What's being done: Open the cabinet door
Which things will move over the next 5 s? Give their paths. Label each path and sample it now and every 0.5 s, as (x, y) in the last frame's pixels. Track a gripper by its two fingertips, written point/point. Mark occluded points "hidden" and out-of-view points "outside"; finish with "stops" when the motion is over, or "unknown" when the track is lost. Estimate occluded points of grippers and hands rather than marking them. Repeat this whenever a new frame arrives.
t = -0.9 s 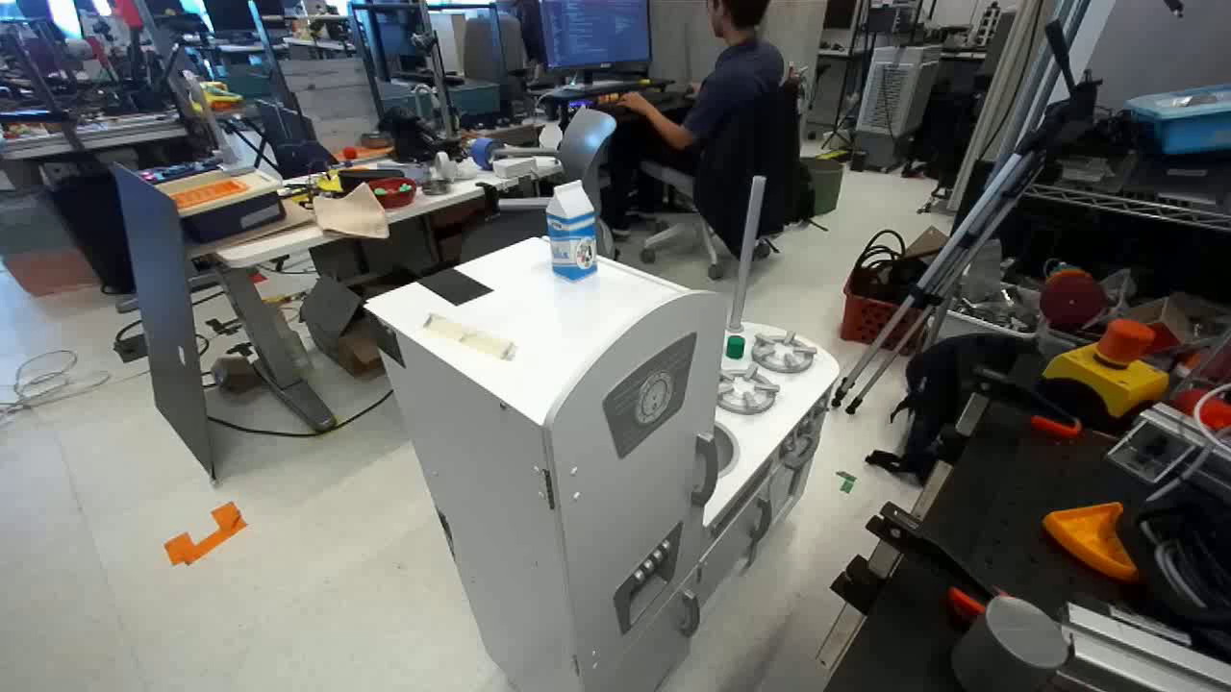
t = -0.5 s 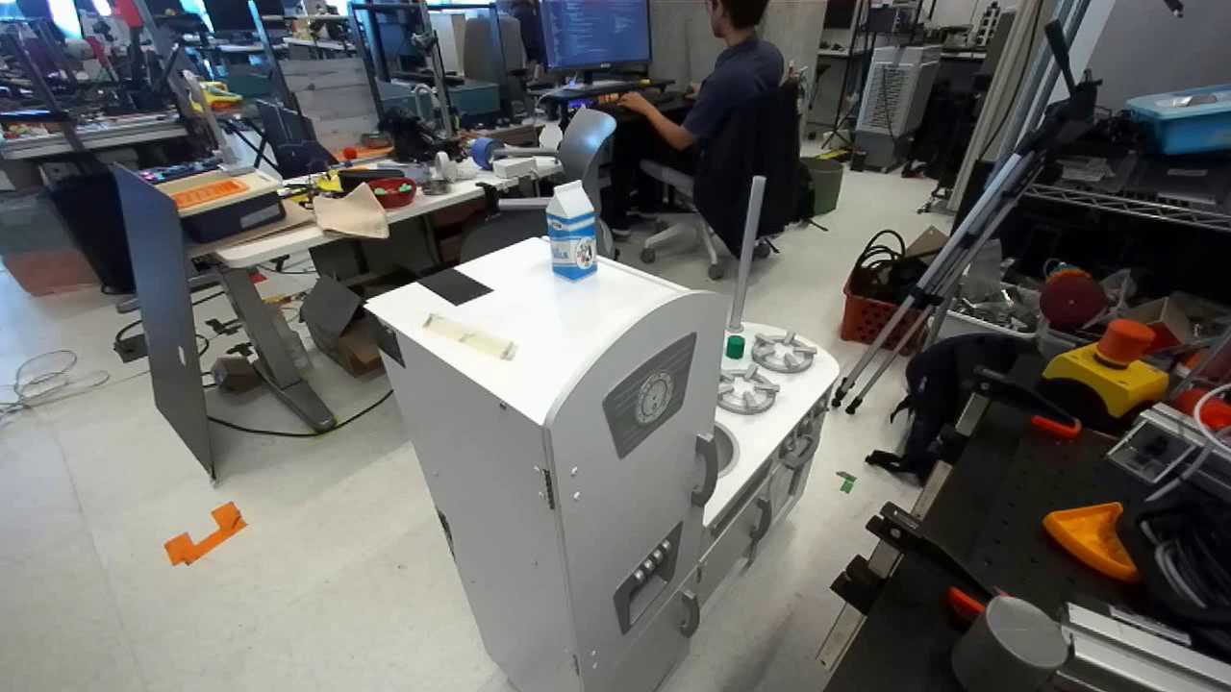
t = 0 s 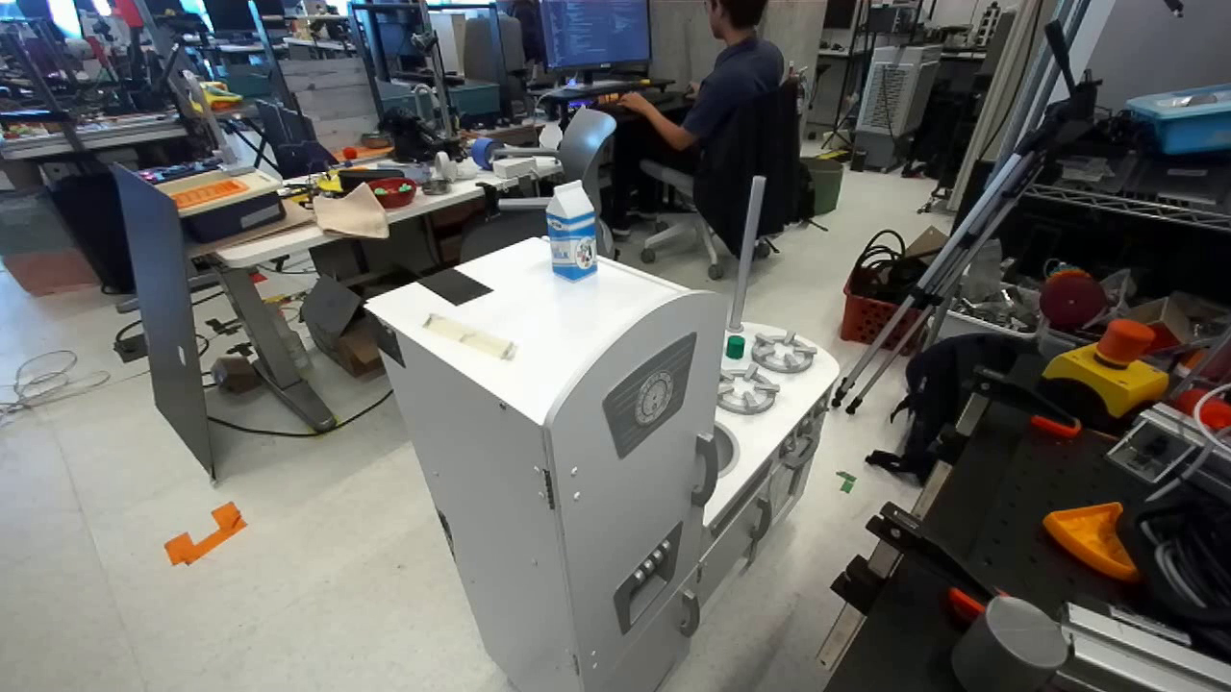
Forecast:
gray toy fridge door: (637, 490) (637, 490) (637, 490) (637, 490) (637, 490) (637, 490) (648, 496) (660, 503) (677, 521) (691, 552) (694, 568)
gripper: outside outside (1134, 173)/(1095, 213) (921, 176)/(876, 223) (788, 184)/(743, 232) (724, 214)/(684, 268) (714, 247)/(688, 304) (726, 260)/(716, 319) (730, 284)/(736, 350) (743, 309)/(767, 383) (741, 312)/(773, 389)

